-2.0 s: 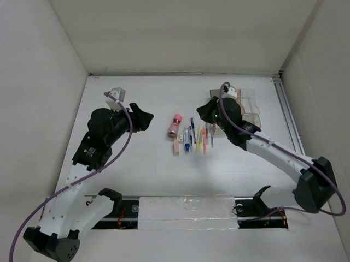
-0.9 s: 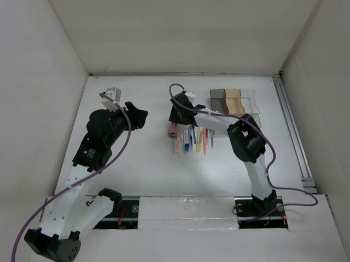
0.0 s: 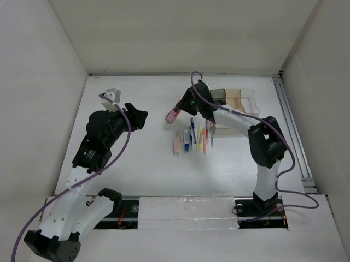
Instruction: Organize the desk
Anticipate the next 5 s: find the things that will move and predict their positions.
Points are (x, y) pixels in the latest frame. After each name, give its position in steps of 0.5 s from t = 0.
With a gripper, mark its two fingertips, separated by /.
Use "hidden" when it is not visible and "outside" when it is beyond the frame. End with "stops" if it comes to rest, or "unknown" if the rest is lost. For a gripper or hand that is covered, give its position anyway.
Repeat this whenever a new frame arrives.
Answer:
pink-capped bottle: (174, 113) (187, 101) (216, 96) (227, 99) (223, 103) (219, 105) (218, 104) (217, 105) (217, 105) (217, 105) hidden
clear bottle with blue cap: (186, 140) (186, 140) (186, 140) (186, 140) (186, 140) (186, 140) (186, 140) (186, 140) (186, 139) (187, 138) (199, 116)
robot's right gripper: (177, 106)/(182, 109) (186, 98)/(191, 101) (222, 92)/(227, 96) (230, 94)/(235, 98) (225, 92)/(231, 95) (216, 96)/(227, 99) (217, 89)/(219, 89) (193, 117)/(194, 118) (186, 137)/(192, 138) (185, 136)/(190, 136) (199, 112)/(204, 114)

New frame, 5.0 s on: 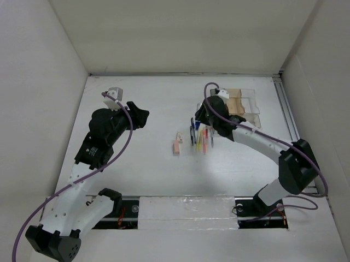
clear bottle with blue cap: (198, 117) (234, 98) (237, 99) (232, 104) stops
black pen: (192, 138) (192, 138) (192, 138) (192, 138) (192, 138) (192, 138) (193, 138) (196, 134) (222, 112) (246, 95) hidden
robot's left gripper: (137, 111)/(147, 111) (136, 111)/(146, 112) (136, 112)/(146, 113) (135, 113)/(145, 114) (136, 113)/(146, 114) (136, 113)/(145, 114) (136, 113)/(145, 114) (137, 113)/(146, 115) (137, 117)/(146, 120) (136, 120)/(145, 124) (136, 120)/(145, 124)
robot's right gripper: (197, 114)/(201, 116) (238, 93)/(242, 96) (233, 94)/(238, 96) (233, 96)/(241, 99) (206, 106)/(206, 106) (189, 136)/(193, 136) (192, 137)/(195, 138) (192, 136)/(192, 136) (237, 91)/(237, 91) (251, 88)/(251, 88) (253, 96)/(254, 96)

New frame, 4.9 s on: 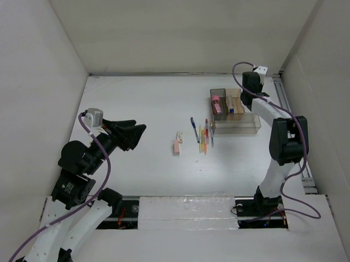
grey pen: (212, 135) (211, 135) (211, 135) hidden hidden (211, 135) (208, 135) (204, 135) (202, 132) (203, 121) hidden
orange highlighter: (205, 141) (205, 141) (205, 141) (205, 141) (205, 141) (205, 141) (202, 141) (198, 140) stops
yellow highlighter: (202, 140) (202, 140) (202, 140) (202, 140) (202, 140) (202, 140) (200, 140) (196, 140) (194, 140) stops
thin yellow highlighter: (200, 139) (200, 139) (200, 139) (200, 139) (200, 139) (200, 139) (198, 138) (194, 138) (192, 138) stops
robot's right gripper: (255, 95)/(255, 95) (250, 100)/(250, 100) (247, 98)/(249, 98) (200, 116)/(200, 116) (211, 135)/(213, 136) (213, 136)/(215, 137) (208, 134)/(211, 135) (203, 136)/(205, 137) (204, 136)/(205, 136) (207, 118)/(208, 118) (252, 102)/(252, 102)

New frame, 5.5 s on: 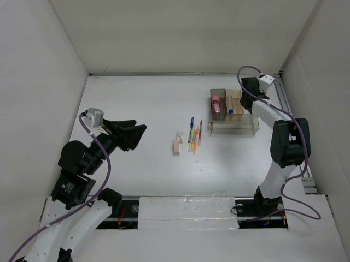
robot's right gripper: (256, 102)/(256, 102) (251, 102)/(251, 102) (246, 100)/(250, 102) (205, 123)/(207, 124) (200, 136)/(204, 137) (200, 135)/(201, 136) (210, 116)/(210, 116) (247, 106)/(247, 106) (252, 103)/(252, 103) (250, 107)/(250, 107) (246, 105)/(249, 106)

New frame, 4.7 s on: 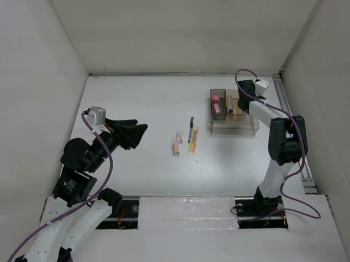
orange highlighter: (196, 140) (196, 140) (196, 140) (207, 128) (218, 114) (244, 105) (246, 106) hidden (247, 106) (247, 106) hidden
robot's right gripper: (248, 106)/(251, 108) (234, 100)/(234, 100) (197, 134)/(201, 135) (197, 138)/(198, 138) (204, 123)/(204, 123) (247, 102)/(247, 102) (257, 102)/(257, 102) (250, 101)/(250, 101) (249, 97)/(249, 97) (249, 98)/(252, 99) (241, 93)/(241, 93)

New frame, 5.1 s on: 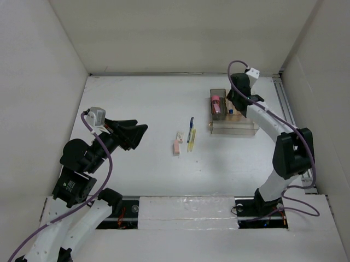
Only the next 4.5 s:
yellow highlighter: (193, 140) (193, 140) (193, 140) (198, 133) (222, 112) hidden hidden hidden hidden (249, 107)
robot's right gripper: (233, 94)/(233, 94) (197, 129)/(199, 129) (193, 136)/(196, 136) (195, 136)/(195, 136) (227, 99)/(227, 100) (267, 92)/(267, 92) (260, 92)/(260, 92) (252, 100)/(252, 100) (249, 93)/(249, 93) (198, 101)/(200, 102)

